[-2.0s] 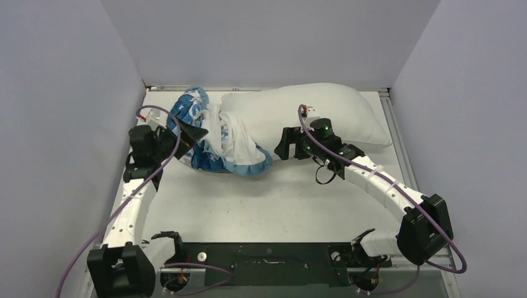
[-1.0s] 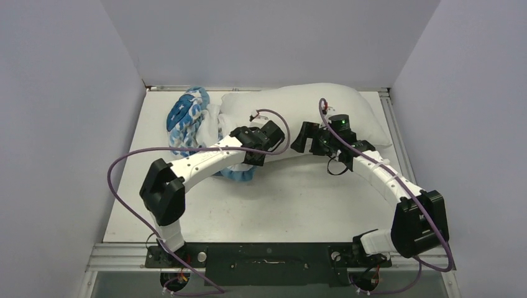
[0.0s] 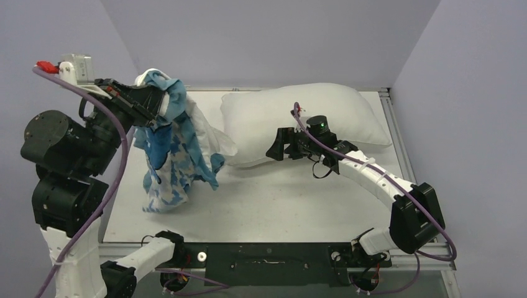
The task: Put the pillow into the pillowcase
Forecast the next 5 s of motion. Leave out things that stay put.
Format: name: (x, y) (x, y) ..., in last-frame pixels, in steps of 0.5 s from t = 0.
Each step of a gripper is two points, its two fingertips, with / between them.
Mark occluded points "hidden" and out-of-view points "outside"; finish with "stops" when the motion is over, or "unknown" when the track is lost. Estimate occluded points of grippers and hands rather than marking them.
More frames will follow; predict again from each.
blue and white pillowcase: (179, 143) (194, 162) (200, 170) (203, 172) (201, 167) (185, 133) (202, 125) (234, 148) (246, 162) (248, 167) (245, 167)
robot's left gripper: (164, 80)/(167, 80) (194, 90)/(196, 90) (197, 97)/(199, 97) (198, 101)/(200, 101) (196, 101)/(198, 100) (126, 45)/(130, 45) (183, 98)/(185, 98) (259, 176)/(272, 185) (231, 143)/(259, 150) (221, 120)/(246, 124) (231, 117)/(233, 117)
robot's right gripper: (267, 154)/(284, 151) (242, 159)/(254, 152) (229, 151)/(250, 140) (244, 138)/(265, 127) (228, 143)/(229, 142) (216, 73)/(217, 72) (252, 76)/(254, 75) (317, 122)/(334, 120) (318, 134)/(344, 133) (305, 140)/(328, 138) (299, 135)/(320, 132)

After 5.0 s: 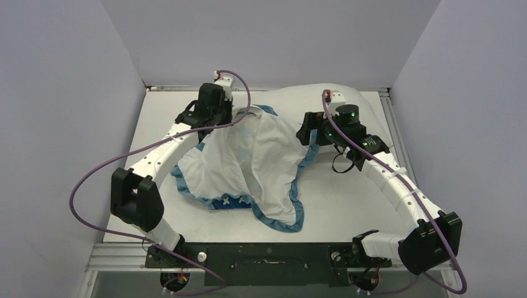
white pillow: (301, 123) (301, 123) (312, 124) (329, 127) (347, 130) (336, 135) (314, 141) (314, 145) (322, 151) (332, 162) (332, 162)
blue and white pillowcase: (245, 167) (228, 169) (221, 171) (222, 173) (222, 176) (223, 178) (222, 184) (222, 189) (220, 188) (216, 183) (215, 181)
robot's left gripper: (230, 117)/(231, 117) (174, 118)/(176, 117) (165, 121)/(167, 121) (168, 121)/(170, 120) (186, 123)/(188, 123) (209, 137)/(211, 137) (219, 140)/(220, 139) (230, 147)/(231, 146) (248, 145)/(249, 145) (240, 128)/(241, 128) (206, 129)/(207, 129)
robot's right gripper: (298, 134)/(319, 132) (288, 111)/(309, 110) (304, 108)/(306, 108) (357, 104)/(367, 108) (308, 104)/(331, 104) (304, 124)/(306, 124) (269, 131)/(283, 132) (308, 112)/(330, 115) (328, 130)/(330, 130) (305, 131)/(327, 132) (262, 116)/(280, 108)

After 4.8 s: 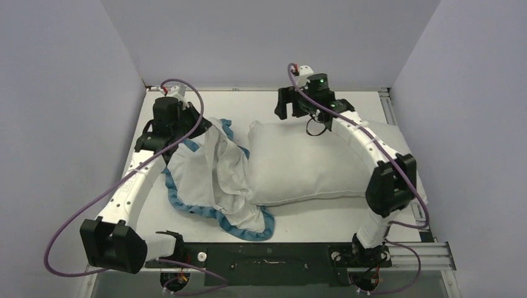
white pillow: (332, 162) (332, 162) (341, 165) (347, 149) (341, 149) (341, 147) (342, 144) (348, 157) (353, 169) (354, 169) (358, 167)
robot's left gripper: (209, 124)/(211, 123) (204, 137)/(206, 137) (204, 139)/(206, 138) (209, 130)/(210, 130) (217, 132)/(219, 132) (229, 137)/(230, 137) (230, 141)/(231, 141) (230, 145)/(232, 145) (232, 147)/(233, 147) (231, 149)/(232, 149) (228, 143)/(230, 142)
robot's right gripper: (275, 112)/(295, 107) (250, 134)/(264, 126) (262, 135)/(262, 135) (284, 86)/(285, 85) (260, 132)/(268, 127) (269, 116)/(290, 107) (287, 97)/(307, 94) (288, 129)/(305, 130) (283, 114)/(300, 112) (263, 157)/(278, 145) (274, 144)/(276, 144)

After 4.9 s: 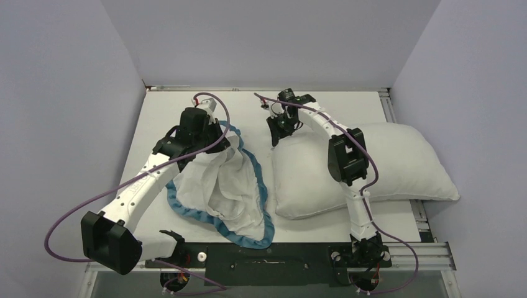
white pillow: (358, 167) (358, 164) (358, 163) (358, 162) (358, 163) (358, 165) (358, 165) (359, 162) (349, 156) (335, 150) (328, 148)
blue and white pillowcase: (220, 188) (220, 187) (220, 187) (220, 187) (219, 186) (219, 185) (219, 185) (219, 185) (219, 180) (218, 173) (220, 171)
robot's left gripper: (228, 143)/(230, 143) (228, 137)/(230, 136) (228, 140)/(230, 139) (229, 141)/(230, 141) (229, 135)/(230, 135) (226, 133)/(228, 133) (226, 132)/(227, 131) (225, 133)/(227, 133) (223, 128)/(225, 127) (218, 107)/(220, 107) (216, 99)/(218, 99)
robot's right gripper: (274, 145)/(275, 145) (261, 117)/(275, 113) (278, 106)/(296, 101) (279, 133)/(293, 129) (281, 140)/(282, 140) (288, 98)/(289, 97) (274, 123)/(291, 114) (278, 147)/(284, 143) (286, 126)/(287, 125) (282, 90)/(285, 89) (267, 101)/(269, 100)

